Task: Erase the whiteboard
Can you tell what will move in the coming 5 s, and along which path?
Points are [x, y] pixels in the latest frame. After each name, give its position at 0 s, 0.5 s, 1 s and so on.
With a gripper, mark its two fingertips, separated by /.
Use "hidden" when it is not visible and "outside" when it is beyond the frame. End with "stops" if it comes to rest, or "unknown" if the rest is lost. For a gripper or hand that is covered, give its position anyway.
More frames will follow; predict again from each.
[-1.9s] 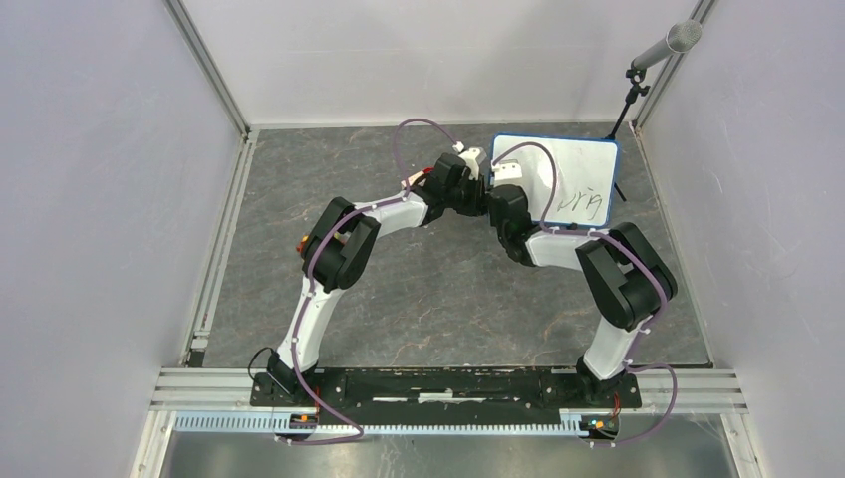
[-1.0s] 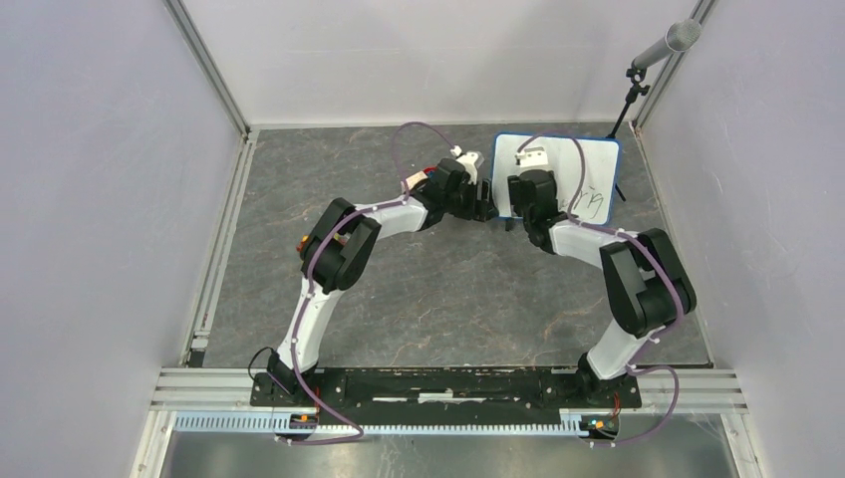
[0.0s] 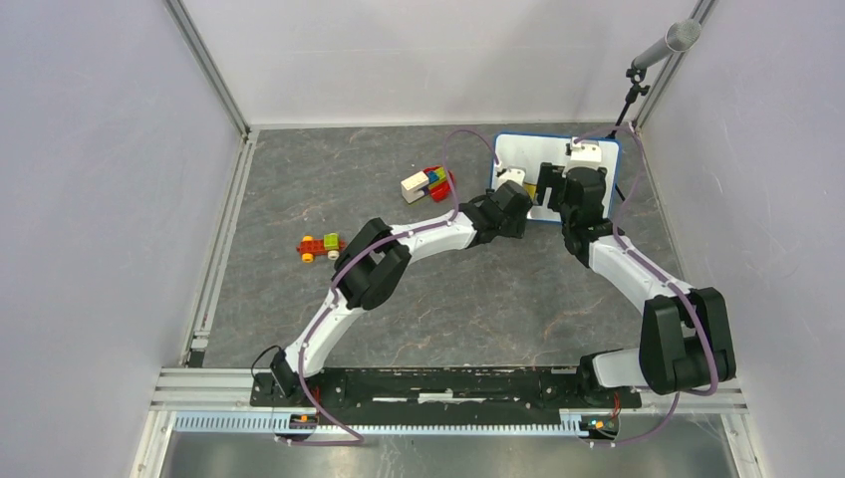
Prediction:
blue-framed whiteboard: [554, 180] [550, 181] [523, 187] [521, 188] [518, 188] [519, 187] [520, 185] [520, 182] [520, 179] stops
yellow bone-shaped eraser: [528, 191] [524, 193] [494, 197] [490, 197] [482, 201] hidden hidden hidden hidden hidden hidden
robot's left gripper: [501, 222]/[521, 226] [500, 225]/[505, 226] [471, 230]/[476, 231] [439, 235]/[470, 239] [440, 199]/[466, 199] [451, 205]/[468, 206] [457, 205]/[465, 206] stops
robot's right gripper: [542, 184]/[577, 186] [541, 188]/[575, 190] [526, 201]/[559, 199] [511, 209]/[544, 202] [481, 198]/[510, 179] [475, 207]/[495, 186] [481, 201]/[496, 187] [489, 202]/[499, 195] [550, 210]/[563, 209] [507, 202]/[519, 199] [541, 196]/[554, 196]

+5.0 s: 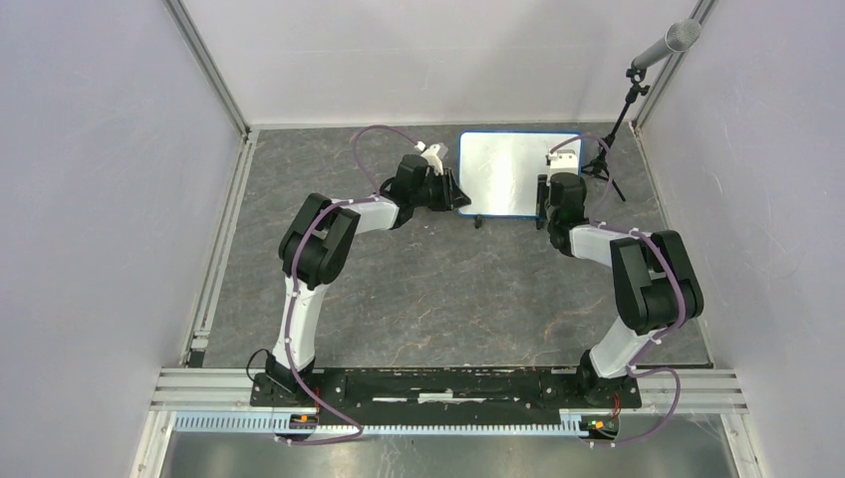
robot's right gripper: [542, 197]/[557, 196] [529, 190]/[560, 188] [539, 189]/[552, 187] [519, 177]/[530, 176] [553, 171]/[564, 172] [521, 165]/[531, 165] [565, 176]/[575, 178] [528, 178]/[538, 178] [565, 186]/[575, 188] [544, 182]/[554, 183] [542, 178]/[551, 179]

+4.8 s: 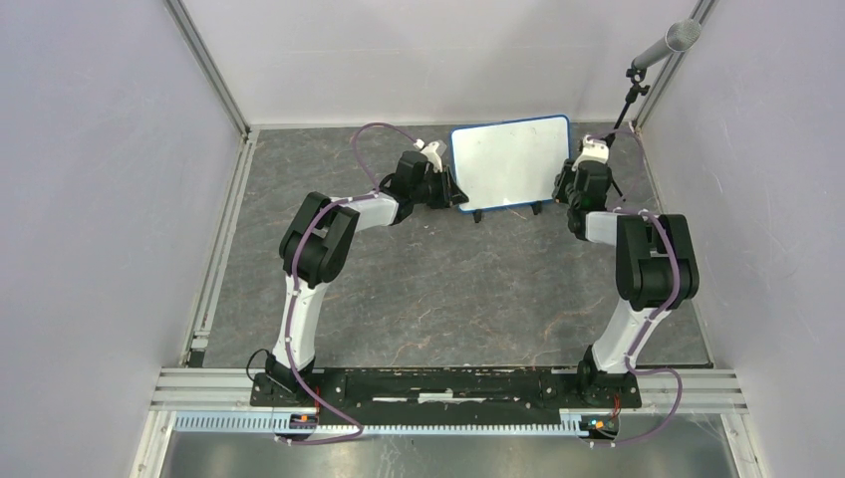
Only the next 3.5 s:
blue-framed whiteboard: [511, 164] [509, 161] [506, 158] [504, 155] [499, 150] stops
robot's left gripper: [461, 199]/[466, 199] [461, 199]/[466, 199] [462, 199]/[466, 199] [462, 199]/[465, 199] [461, 198]/[464, 198] [463, 198]/[466, 197] [450, 209]/[463, 207] [423, 205]/[448, 202]
robot's right gripper: [556, 181]/[566, 183] [525, 171]/[535, 172] [549, 144]/[558, 145] [530, 114]/[539, 113] [483, 127]/[492, 125] [532, 149]/[541, 149] [502, 221]/[511, 218] [496, 274]/[518, 264]

